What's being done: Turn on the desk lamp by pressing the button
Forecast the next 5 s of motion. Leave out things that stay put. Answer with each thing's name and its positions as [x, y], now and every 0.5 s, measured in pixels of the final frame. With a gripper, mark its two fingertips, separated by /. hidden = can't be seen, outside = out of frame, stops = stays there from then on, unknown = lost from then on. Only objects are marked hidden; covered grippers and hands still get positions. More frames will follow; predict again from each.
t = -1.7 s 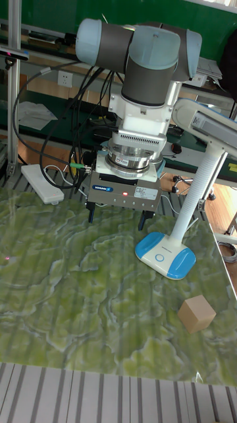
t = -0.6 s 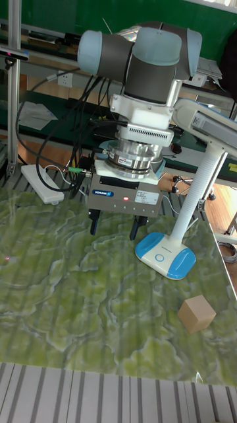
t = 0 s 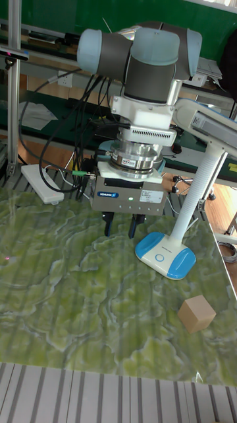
black two-finger gripper: [107, 236]/[131, 238] [118, 234]/[134, 235] [128, 232]/[137, 232] [140, 231]/[144, 230] [152, 229]/[156, 227] [156, 226]/[159, 224] [156, 224]/[160, 222] [153, 226]/[157, 224] [153, 227]/[156, 225] [150, 229]/[154, 227] [146, 232]/[150, 230]

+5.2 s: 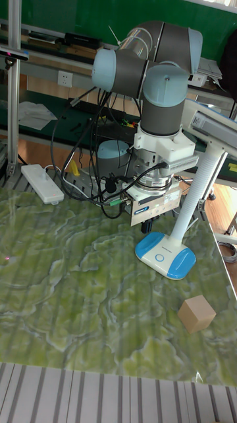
black two-finger gripper: [144, 233]/[149, 231] [143, 234]/[147, 232] [143, 234]/[147, 233] [145, 234]/[149, 233] [148, 234]/[152, 233] [148, 235]/[152, 233] [146, 236]/[150, 234] [145, 239]/[150, 238] [151, 243]/[156, 242] [157, 246]/[162, 244] [159, 257]/[163, 255]

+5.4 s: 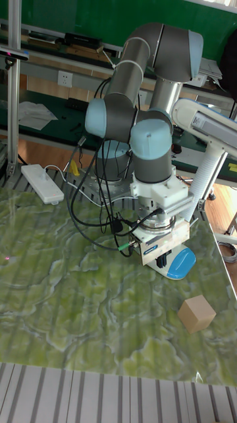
black two-finger gripper: [160, 267]/[164, 265] [158, 262]/[161, 260] [158, 259]/[161, 257] [159, 259]/[162, 257] [160, 260]/[163, 258] [158, 259]/[161, 257] [157, 258]/[161, 256] [157, 257]/[161, 256] [159, 259]/[163, 257] stops

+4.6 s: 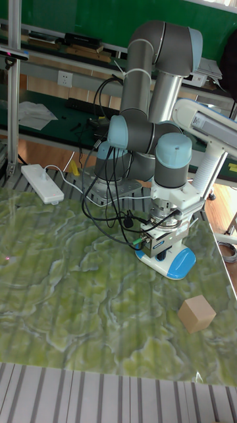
black two-finger gripper: [160, 260]/[163, 258] [160, 260]/[163, 258] [159, 260]/[163, 258] [159, 260]/[162, 258] [157, 259]/[161, 257] [153, 258]/[157, 256] [154, 235]/[158, 233] [137, 228]/[141, 227] [108, 233]/[113, 233] [98, 233]/[103, 233] [100, 226]/[105, 227]

